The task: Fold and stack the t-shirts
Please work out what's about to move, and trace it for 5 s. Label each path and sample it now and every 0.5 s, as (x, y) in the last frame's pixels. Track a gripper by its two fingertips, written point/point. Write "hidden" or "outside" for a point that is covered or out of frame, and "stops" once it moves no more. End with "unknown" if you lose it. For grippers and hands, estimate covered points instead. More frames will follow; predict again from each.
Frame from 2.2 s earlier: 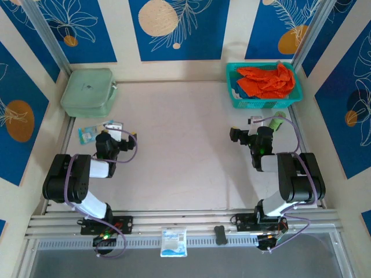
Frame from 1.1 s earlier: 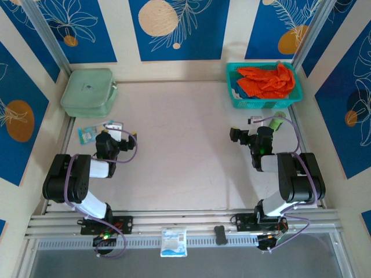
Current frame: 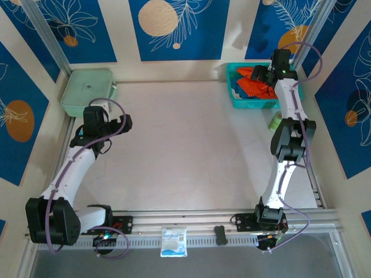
orange t-shirt: (266, 82) (266, 82) (265, 82) (255, 76) (230, 74) (185, 112) (175, 150) (174, 151) (175, 150) (177, 150) (179, 150)
robot's left gripper: (108, 124)/(127, 119) (113, 124)/(133, 120) (116, 126)/(136, 122) (113, 120)/(134, 117) (108, 120)/(130, 117) (102, 122)/(125, 120) (105, 138)/(127, 134) (125, 167)/(145, 162) (143, 169)/(161, 166) (151, 163)/(151, 163) (133, 155)/(134, 155)
robot's right gripper: (257, 75)/(274, 80) (258, 88)/(273, 93) (267, 86)/(267, 86) (266, 76)/(266, 76) (233, 43)/(233, 43) (188, 82)/(188, 82) (184, 154)/(185, 154) (177, 145)/(190, 139) (161, 132)/(173, 126) (167, 134)/(167, 134) (194, 111)/(194, 111)

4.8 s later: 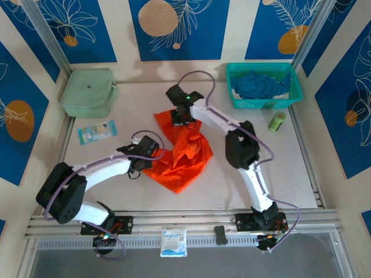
orange t-shirt: (179, 150) (179, 151) (184, 152) (185, 151) (182, 146) (182, 145) (184, 145) (189, 140) (195, 134) (202, 127) (192, 142)
robot's left gripper: (141, 161)/(141, 161) (130, 146)/(130, 146) (132, 145)/(133, 145) (131, 148)/(131, 148) (137, 124)/(138, 124) (144, 90)/(145, 90) (148, 121)/(149, 121) (141, 142)/(141, 142) (152, 78)/(152, 78) (161, 64)/(161, 65) (135, 142)/(135, 142)
robot's right gripper: (181, 122)/(181, 122) (214, 127)/(214, 127) (214, 149)/(229, 154) (227, 159)/(243, 166) (208, 164)/(223, 169) (206, 164)/(210, 166) (215, 164)/(215, 164) (245, 157)/(245, 157) (245, 142)/(245, 142) (241, 150)/(241, 150) (234, 158)/(234, 158)

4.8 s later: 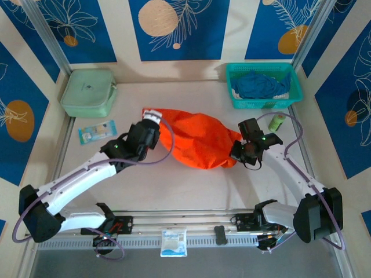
orange t-shirt: (196, 139) (185, 147) (178, 142) (178, 142) (178, 142) (178, 142) (178, 142) (183, 145) (190, 152) (186, 156) (186, 157)
robot's left gripper: (146, 125)/(147, 125) (119, 144)/(120, 144) (118, 149)/(119, 149) (123, 147)/(123, 147) (124, 146)/(124, 146) (125, 146)/(125, 146) (125, 145)/(125, 145) (127, 144)/(127, 144) (138, 149)/(139, 149) (131, 170)/(147, 174) (118, 153)/(138, 157)
robot's right gripper: (236, 157)/(236, 157) (232, 155)/(232, 155) (229, 123)/(229, 123) (220, 138)/(230, 142) (208, 153)/(216, 159) (204, 159)/(207, 161) (211, 157)/(211, 157) (231, 169)/(231, 169) (240, 192)/(240, 192) (243, 191)/(243, 191) (245, 190)/(245, 190)

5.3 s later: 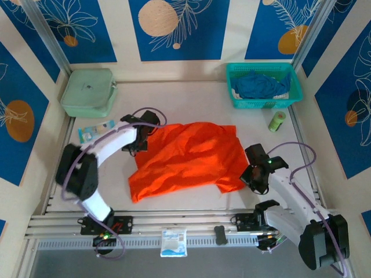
robot's left gripper: (130, 148)/(132, 148) (138, 138)/(139, 138) (134, 120)/(134, 120) (134, 103)/(137, 103) (154, 147)/(157, 148) (152, 158)/(154, 159) (146, 159)/(148, 160) (140, 157)/(143, 157) stops
robot's right gripper: (250, 184)/(250, 184) (254, 182)/(254, 182) (252, 182)/(253, 183) (237, 149)/(250, 156) (230, 124)/(241, 127) (228, 127)/(235, 128) (229, 126)/(229, 126) (220, 124)/(220, 124) (208, 158)/(208, 158) (209, 162)/(224, 165) (225, 136)/(239, 144)

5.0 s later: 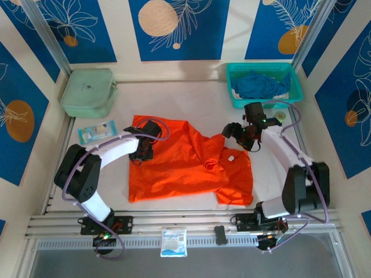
orange t-shirt: (185, 163) (186, 162) (186, 160) (191, 154) (193, 152) (193, 152) (191, 152) (184, 149) stops
robot's left gripper: (138, 156)/(141, 157) (138, 158)/(141, 159) (139, 158)/(142, 158) (139, 160)/(142, 160) (136, 159)/(141, 160) (131, 139)/(138, 138) (142, 133)/(147, 132) (136, 128)/(140, 127) (130, 132)/(140, 130) (129, 140)/(142, 138) (131, 161)/(143, 159)
robot's right gripper: (225, 136)/(239, 144) (221, 139)/(221, 139) (218, 112)/(218, 112) (221, 85)/(221, 85) (211, 88)/(223, 84) (219, 113)/(232, 113) (231, 153)/(239, 156) (231, 161)/(236, 164) (228, 162)/(235, 166) (237, 162)/(245, 166) (235, 162)/(242, 164)

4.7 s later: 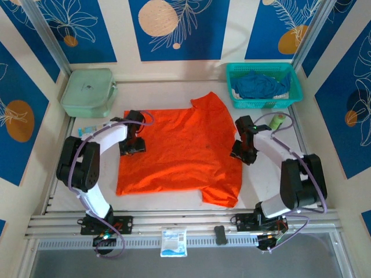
orange t-shirt: (181, 149) (184, 149) (190, 149) (189, 150) (189, 150) (189, 151) (189, 151) (189, 150) (188, 149) (183, 144) (182, 143)
robot's left gripper: (128, 153)/(141, 151) (136, 161)/(148, 159) (142, 167)/(155, 165) (127, 132)/(141, 131) (118, 129)/(126, 128) (119, 125)/(127, 124) (119, 126)/(126, 125) (124, 125)/(125, 125) (126, 121)/(126, 121) (122, 111)/(122, 111) (123, 113)/(123, 113)
robot's right gripper: (236, 158)/(244, 161) (237, 158)/(241, 159) (242, 151)/(246, 152) (242, 147)/(247, 148) (242, 146)/(247, 147) (241, 148)/(246, 150) (241, 151)/(246, 152) (242, 151)/(246, 153) (229, 137)/(238, 138) (220, 116)/(231, 115) (216, 113)/(223, 112)

